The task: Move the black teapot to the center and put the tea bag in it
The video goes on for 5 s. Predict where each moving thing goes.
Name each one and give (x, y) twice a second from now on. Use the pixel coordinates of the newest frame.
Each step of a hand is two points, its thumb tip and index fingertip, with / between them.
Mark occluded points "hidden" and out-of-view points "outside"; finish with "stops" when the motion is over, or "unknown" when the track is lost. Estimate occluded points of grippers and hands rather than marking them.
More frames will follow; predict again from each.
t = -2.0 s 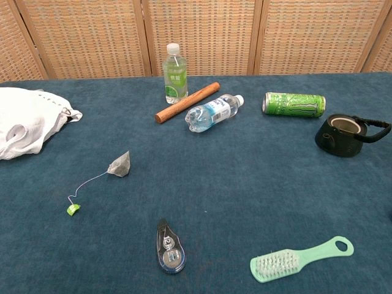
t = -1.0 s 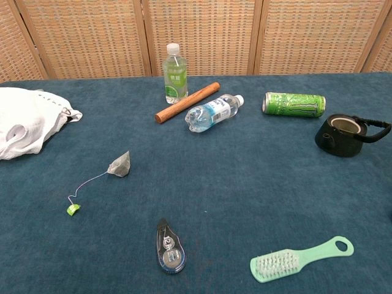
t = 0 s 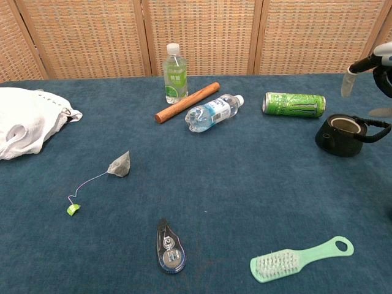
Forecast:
black teapot: (345, 135) (345, 135) (345, 135) (345, 135) (345, 135) (345, 135) (345, 135) (346, 135) (349, 139) (354, 143) (339, 142)
right robot hand: (370, 113)/(345, 96) (377, 123)/(358, 110) (383, 135)/(367, 124) (382, 137)/(368, 126) (383, 140)/(371, 129) (383, 143)/(372, 132) (384, 147)/(372, 136) (386, 155)/(375, 143) (381, 155)/(382, 144) (372, 143)/(389, 129) (352, 122)/(375, 105)

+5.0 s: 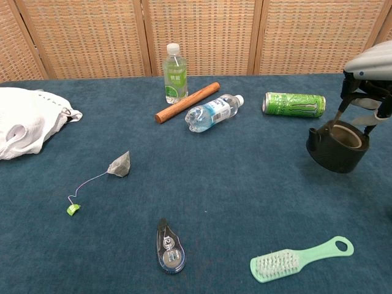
black teapot: (339, 142) (307, 130) (268, 136) (235, 141) (216, 148) (209, 156) (211, 165) (212, 173) (212, 174) stops
right robot hand: (352, 122)/(375, 105) (321, 104)/(344, 84) (278, 107)/(300, 86) (244, 112)/(264, 91) (225, 121)/(238, 103) (217, 130)/(228, 115) (217, 142)/(227, 127) (224, 157)/(224, 145) (209, 160)/(203, 138) (228, 146)/(222, 120) (253, 129)/(249, 104)

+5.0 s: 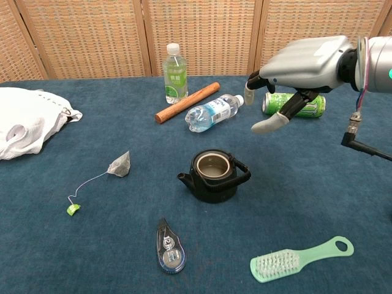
left robot hand: outside outside outside (0, 129)/(43, 99) (25, 167)/(71, 134) (45, 196)/(73, 178) (51, 205)/(71, 193) (57, 211)/(73, 200) (64, 213)/(80, 202) (68, 216)/(80, 206) (71, 217)/(80, 208)
right robot hand: (253, 129)/(249, 104) (299, 96)/(298, 73) (333, 92)/(332, 69) (356, 97)/(356, 70) (359, 103)/(357, 75) (360, 110)/(358, 83) (363, 113)/(361, 86) (366, 116)/(364, 89) (371, 118)/(370, 92) (375, 119)/(372, 93) (376, 120)/(374, 95)

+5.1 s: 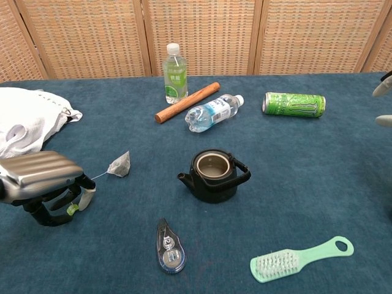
pyramid tea bag with green tag: (119, 167) (119, 167) (119, 167) (119, 167) (119, 166) (115, 161) (103, 148) (149, 132) (209, 129) (217, 140) (207, 156)
left robot hand: (71, 217)/(80, 209) (73, 214)/(80, 211) (71, 216)/(74, 213) (69, 210)/(72, 209) (70, 180)/(73, 177) (75, 128)/(78, 126) (100, 71)/(103, 68) (145, 46)/(148, 44) (198, 45)/(201, 43) (213, 63)/(216, 61) (207, 78)/(209, 76)
right robot hand: (377, 120)/(374, 95) (377, 121)/(375, 96) (379, 121)/(377, 96) (380, 120)/(379, 95) (380, 118)/(379, 94) (381, 118)/(379, 93) (381, 116)/(380, 92) (383, 116)/(381, 92) (390, 118)/(388, 94) outside outside

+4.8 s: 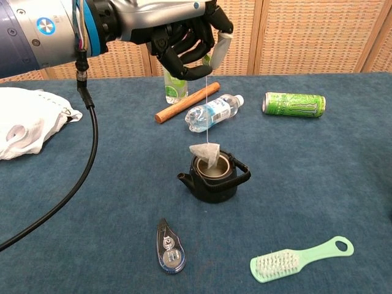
pyramid tea bag with green tag: (206, 152) (209, 162) (211, 166) (211, 167) (211, 167) (211, 167) (211, 167) (212, 169) stops
left robot hand: (211, 69)/(213, 67) (201, 91)/(204, 89) (179, 121)/(183, 119) (149, 148)/(152, 147) (128, 165)/(148, 159) (139, 150)/(171, 152) (161, 149)/(193, 157) (180, 160)/(208, 168) (183, 161)/(209, 167) (162, 141)/(194, 144) (81, 106)/(115, 88)

